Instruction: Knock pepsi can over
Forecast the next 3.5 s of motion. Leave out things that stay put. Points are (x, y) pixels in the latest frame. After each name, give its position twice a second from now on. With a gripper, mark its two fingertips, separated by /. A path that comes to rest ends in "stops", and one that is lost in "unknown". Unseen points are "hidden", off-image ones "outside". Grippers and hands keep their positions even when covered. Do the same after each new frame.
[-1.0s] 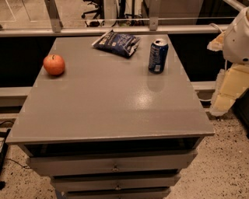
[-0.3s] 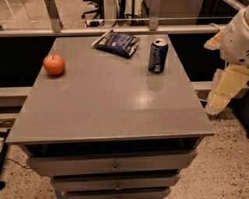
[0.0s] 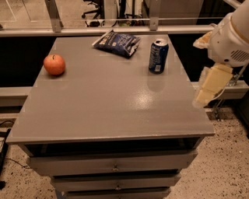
blue pepsi can: (158, 56) (158, 56) (158, 56) (158, 56) (157, 56) (153, 58) (145, 63) (140, 66)
robot gripper with yellow fingers: (198, 104)/(195, 44) (177, 87)/(181, 39) (164, 76)/(174, 35) (157, 69)/(168, 35) (154, 70)/(163, 38) (152, 73)/(158, 43) (150, 76)/(151, 43) (150, 77)/(145, 43)

